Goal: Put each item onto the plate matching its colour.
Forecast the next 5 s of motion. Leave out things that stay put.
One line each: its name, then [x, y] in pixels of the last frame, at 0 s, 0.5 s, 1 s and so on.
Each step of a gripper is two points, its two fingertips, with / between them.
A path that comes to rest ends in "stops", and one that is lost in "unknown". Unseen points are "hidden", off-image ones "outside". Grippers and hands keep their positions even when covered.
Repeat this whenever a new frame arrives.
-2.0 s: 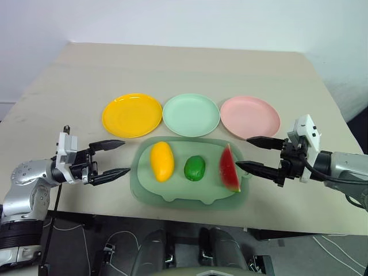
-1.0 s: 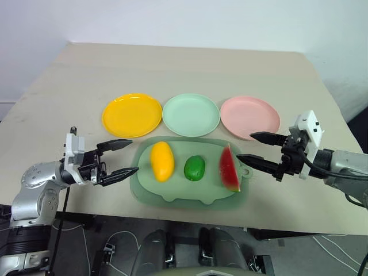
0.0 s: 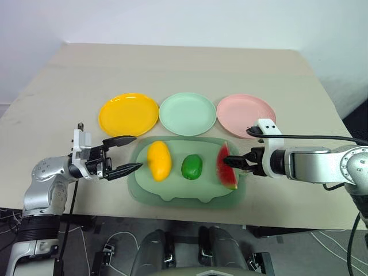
red watermelon slice: [227, 167] [235, 169] [242, 161] [262, 113] [251, 107] [244, 112] [244, 113] [243, 112] [245, 112] stops
green lime: [192, 167] [192, 167] [192, 167] [192, 167] [191, 167] [187, 166] [187, 166] [187, 166] [187, 166] [186, 166] [180, 165]
left gripper: [137, 138]/[143, 164] [137, 140]/[143, 165] [135, 140]/[142, 166] [135, 138]/[142, 163] [134, 134]/[142, 159] [133, 135]/[142, 160] [126, 137]/[134, 163] [123, 139]/[130, 165] [123, 137]/[129, 163] stops
right gripper: [230, 162]/[223, 160] [229, 170]/[224, 169] [236, 162]/[231, 163] [256, 116]/[251, 116] [247, 110]/[242, 109] [239, 117]/[233, 116] [238, 104]/[230, 107] [212, 120]/[200, 140] [193, 145]/[186, 168] [188, 150]/[181, 171] [188, 154]/[181, 177]

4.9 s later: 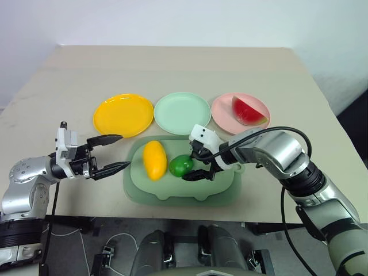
green lime: [181, 166] [175, 164] [175, 166] [174, 165] [174, 160] [175, 148] [176, 137] [175, 118] [173, 116] [172, 119] [176, 123]
left gripper: [124, 136]/[131, 162] [123, 135]/[131, 161] [123, 135]/[131, 161] [123, 136]/[131, 161] [123, 137]/[131, 163] [123, 137]/[131, 163] [122, 137]/[131, 163] [115, 139]/[124, 164] [109, 143]/[118, 166] [111, 141]/[123, 161] [114, 138]/[129, 154]
right gripper: [189, 156]/[182, 178] [183, 149]/[179, 173] [178, 146]/[183, 172] [168, 149]/[182, 174] [167, 146]/[181, 170] [170, 136]/[181, 159] [173, 126]/[181, 148] [174, 107]/[174, 128] [171, 104]/[170, 124] [185, 113]/[186, 137] [205, 128]/[207, 156]

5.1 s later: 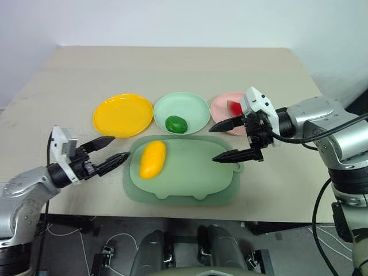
red watermelon slice: [246, 112] [247, 111] [250, 111] [252, 111] [253, 111] [254, 111] [254, 111] [252, 110] stops
green lime: [177, 124] [178, 124] [179, 124] stops
yellow mango: [153, 159] [155, 159] [157, 158] [159, 157] [156, 150] [138, 130] [117, 115] stops
left gripper: [115, 137]/[130, 153] [135, 142]/[149, 153] [152, 148]/[161, 155] [168, 155]/[174, 157] [163, 149]/[168, 151] [145, 131]/[151, 130] [123, 116]/[128, 113] [118, 114]/[123, 110] [114, 111]/[119, 108] [104, 118]/[118, 128] [105, 130]/[122, 144]
right gripper: [209, 131]/[212, 159] [207, 130]/[209, 158] [205, 129]/[206, 157] [204, 129]/[204, 156] [205, 128]/[204, 155] [205, 124]/[203, 151] [205, 119]/[202, 147] [205, 117]/[201, 144] [206, 115]/[200, 141] [213, 117]/[205, 142] [216, 122]/[206, 146]

